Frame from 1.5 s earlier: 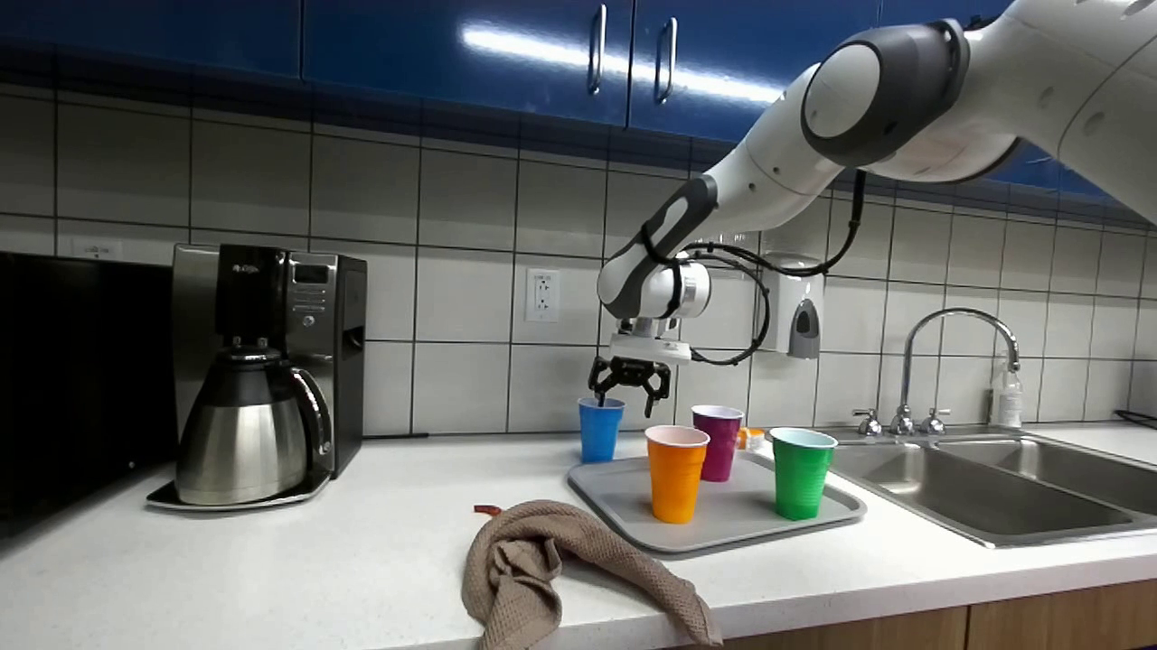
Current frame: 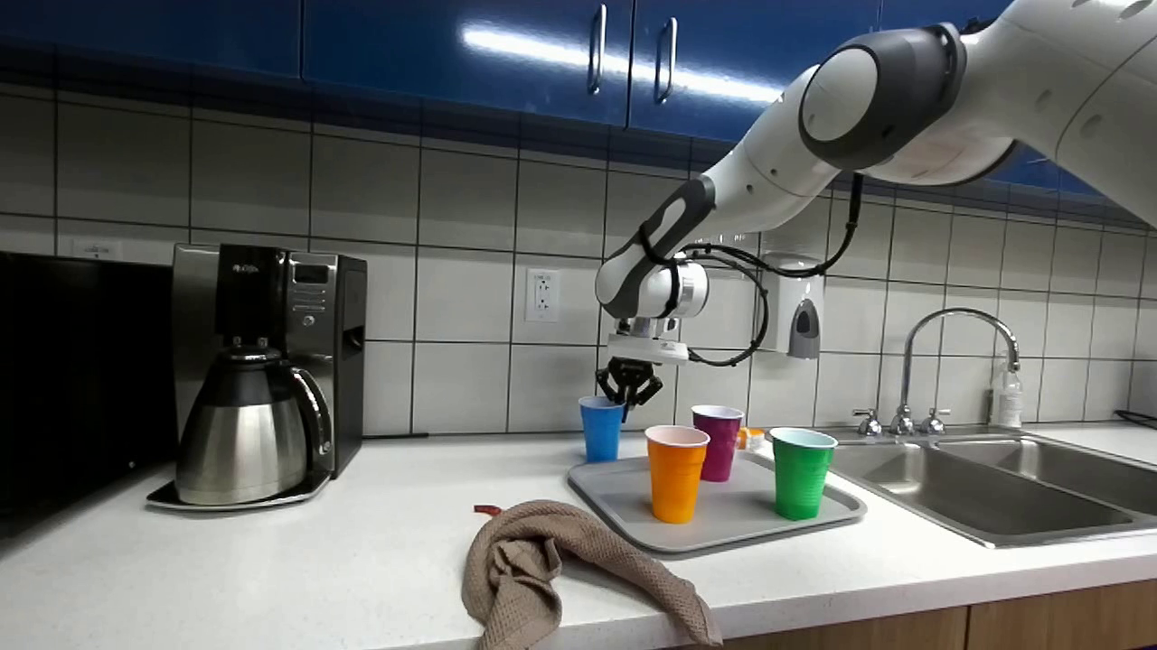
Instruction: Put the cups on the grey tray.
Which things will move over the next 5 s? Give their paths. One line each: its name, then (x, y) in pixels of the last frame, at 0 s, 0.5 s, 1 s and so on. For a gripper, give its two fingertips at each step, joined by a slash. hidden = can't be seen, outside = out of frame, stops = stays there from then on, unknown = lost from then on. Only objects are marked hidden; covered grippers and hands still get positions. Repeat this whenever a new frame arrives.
blue plastic cup: (602, 430) (607, 422) (612, 414) (617, 411) (622, 426) (627, 441) (631, 450) stops
gripper: (623, 421)/(621, 421) (619, 411)/(618, 411) (620, 394)/(618, 394) (640, 401)/(639, 401) (649, 417)/(648, 416) (648, 427)/(646, 427) (654, 436)/(646, 436) (674, 430)/(638, 428) (700, 409)/(652, 405) (714, 400)/(667, 395) (743, 390)/(701, 388)

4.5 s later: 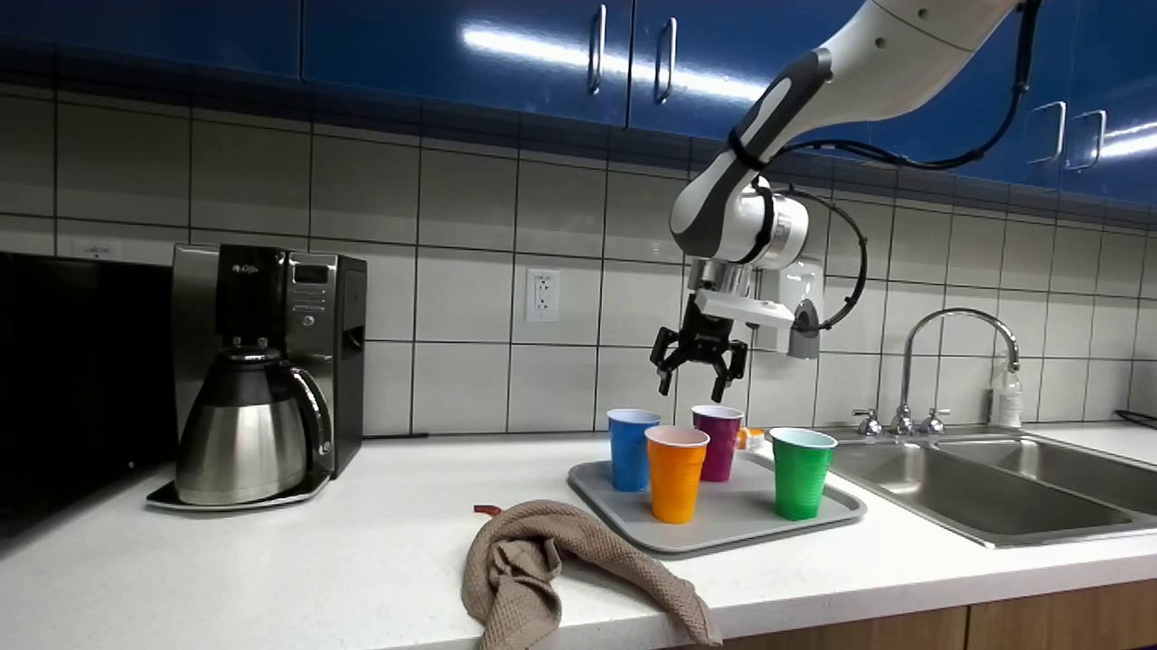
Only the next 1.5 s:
gripper: (713, 400)/(666, 395) (741, 391)/(698, 388) (788, 384)/(748, 385) (825, 380)/(787, 386)

